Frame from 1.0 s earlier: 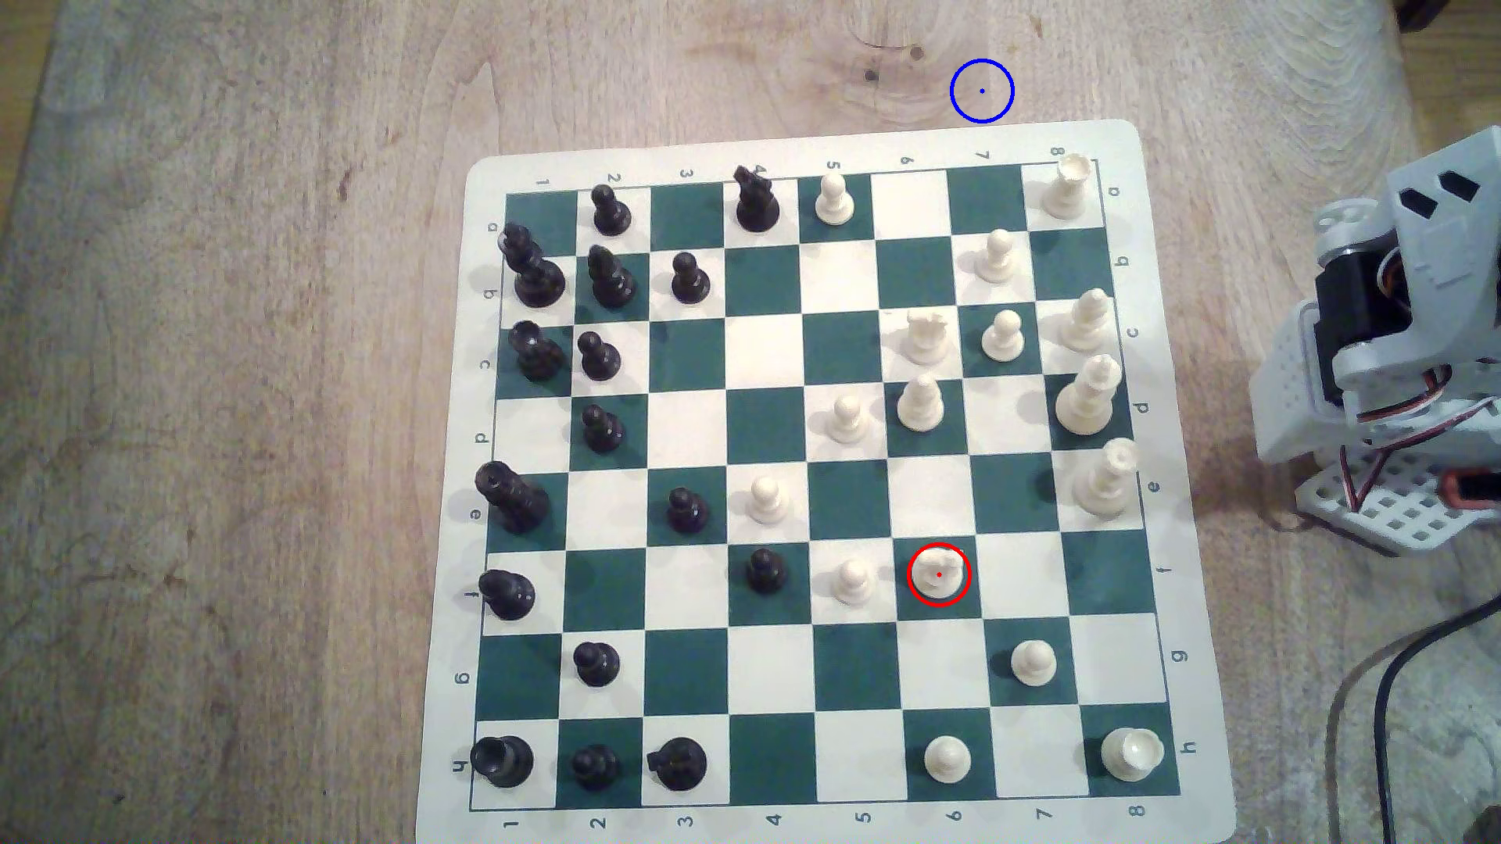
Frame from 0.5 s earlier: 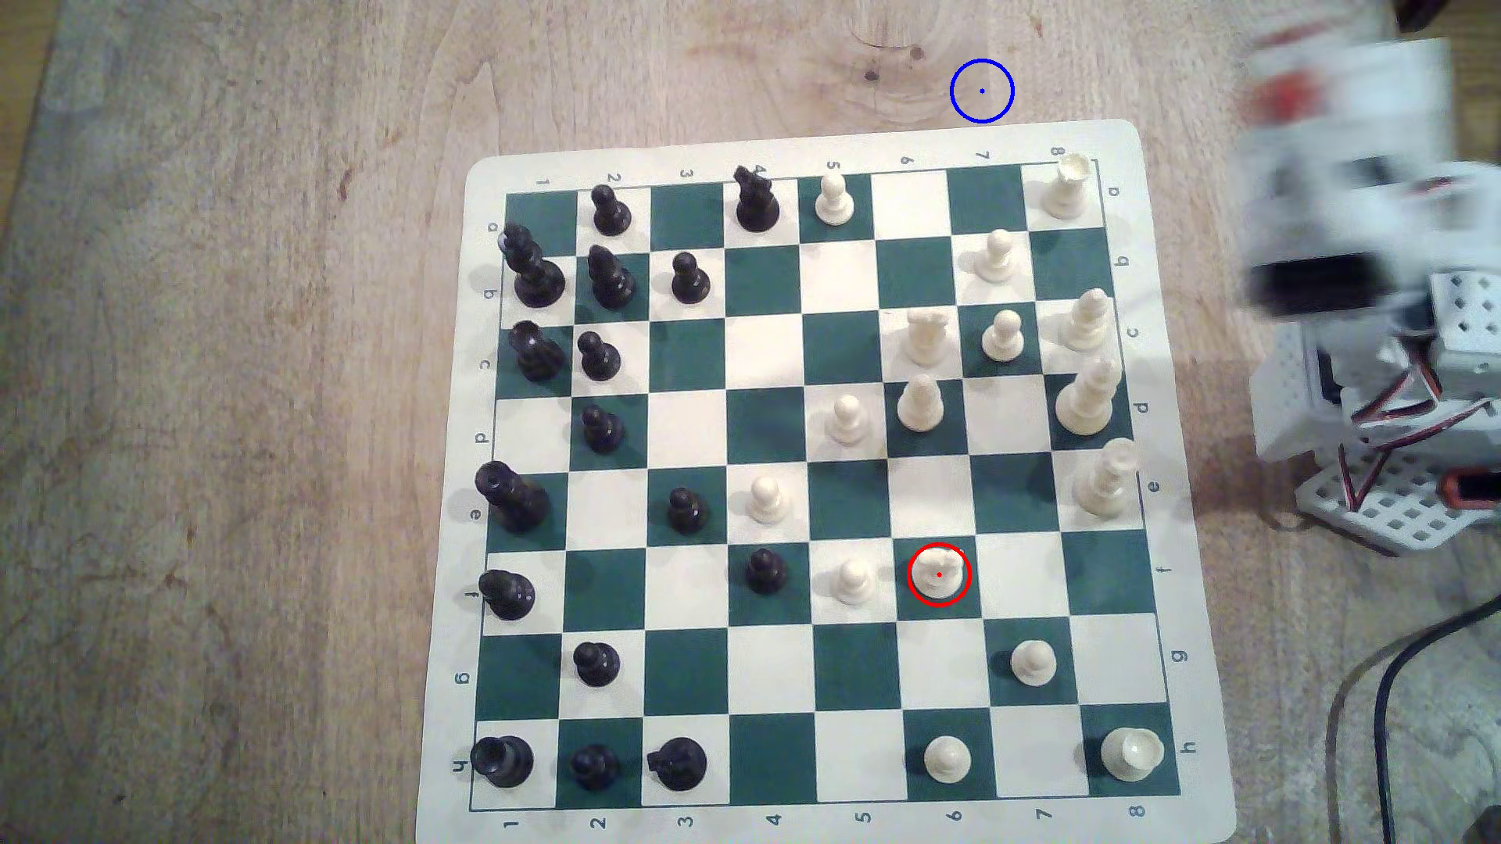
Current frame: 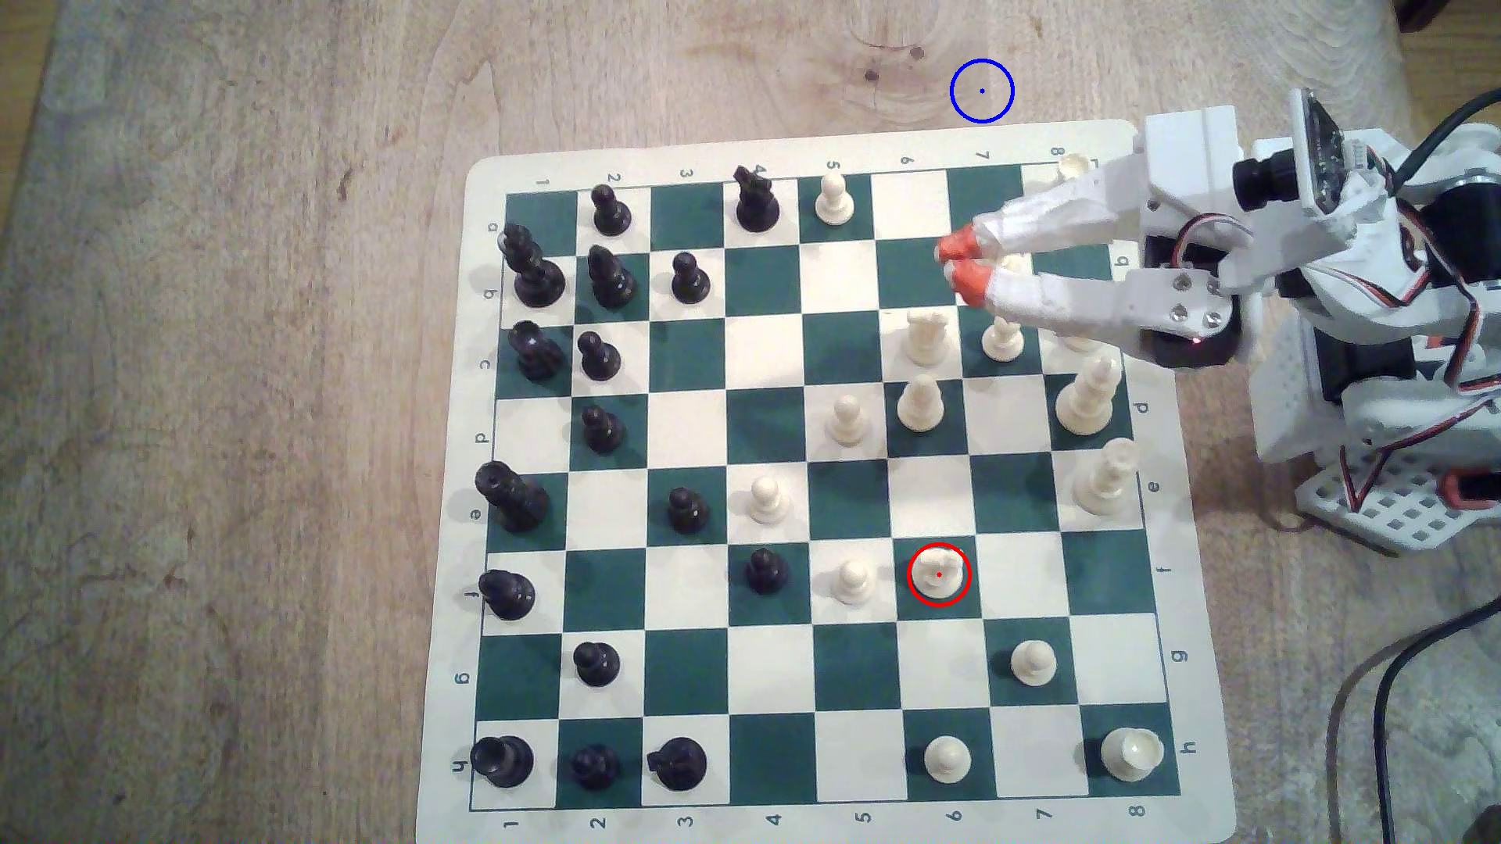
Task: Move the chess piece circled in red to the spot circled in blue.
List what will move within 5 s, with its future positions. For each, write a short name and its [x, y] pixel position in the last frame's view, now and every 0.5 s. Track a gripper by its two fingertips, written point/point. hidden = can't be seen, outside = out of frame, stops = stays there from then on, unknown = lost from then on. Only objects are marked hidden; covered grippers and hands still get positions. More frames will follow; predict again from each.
white chess knight: [938, 572] [938, 572] [938, 572] [938, 572] [938, 572] [938, 572] [940, 569] [945, 563] [912, 441] [931, 252] [1001, 70]
gripper: [947, 270]/[947, 270] [986, 397]/[994, 428] [984, 469]/[994, 523] [960, 523]/[969, 571] [936, 533]/[945, 579] [926, 557]/[935, 597] [931, 566]/[941, 603] [936, 564]/[938, 571] [921, 459]/[922, 466] [951, 179]/[948, 185] [1018, 44]/[1014, 49]

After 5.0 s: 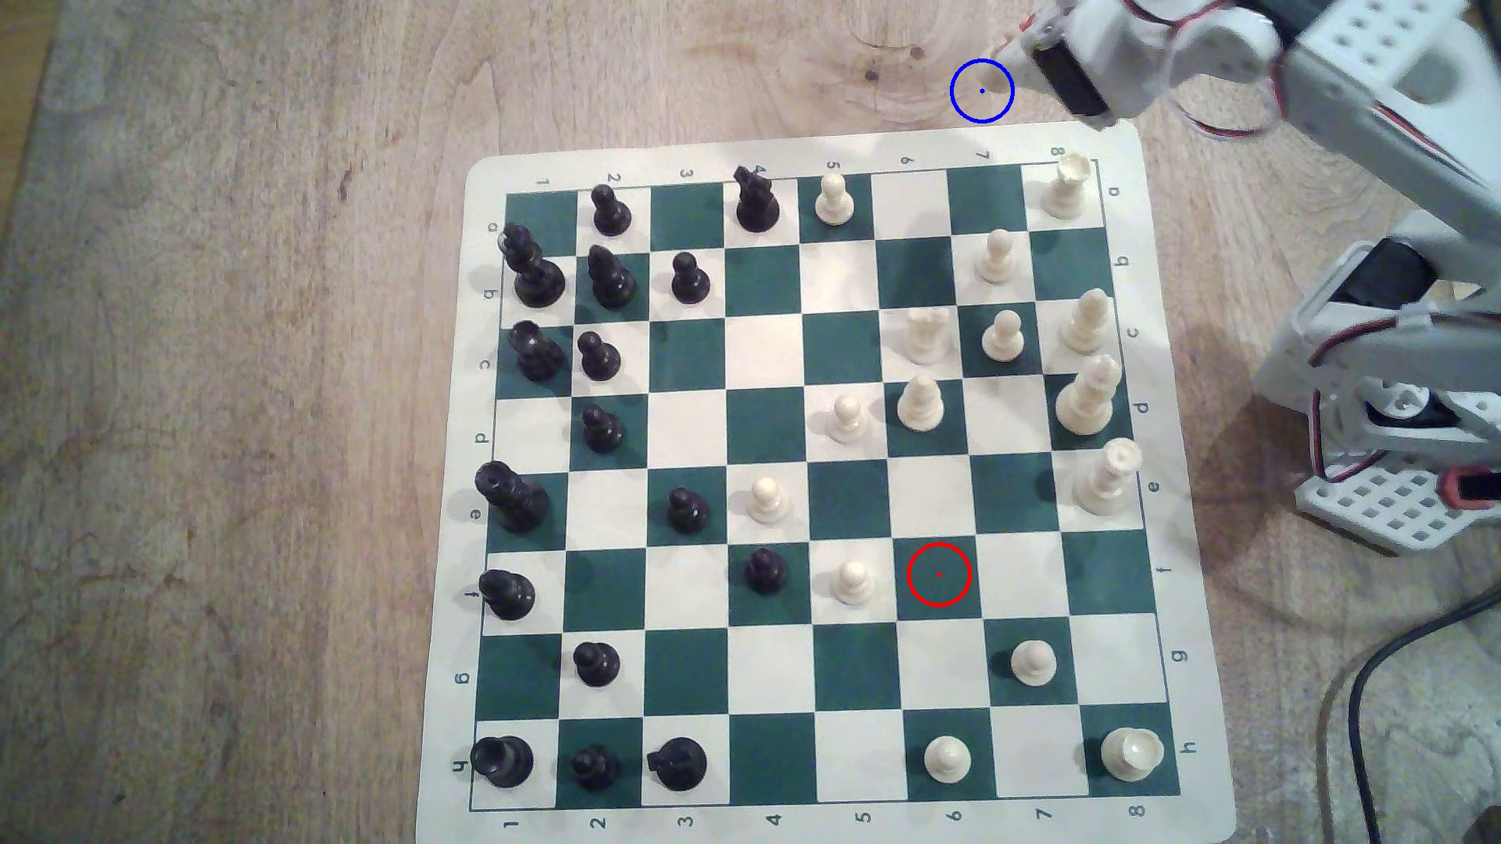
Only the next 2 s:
gripper: [1018, 44]/[1014, 49] [1010, 67]/[1007, 72] [1000, 83]/[997, 87] [988, 70]/[984, 74] [990, 61]/[986, 65]

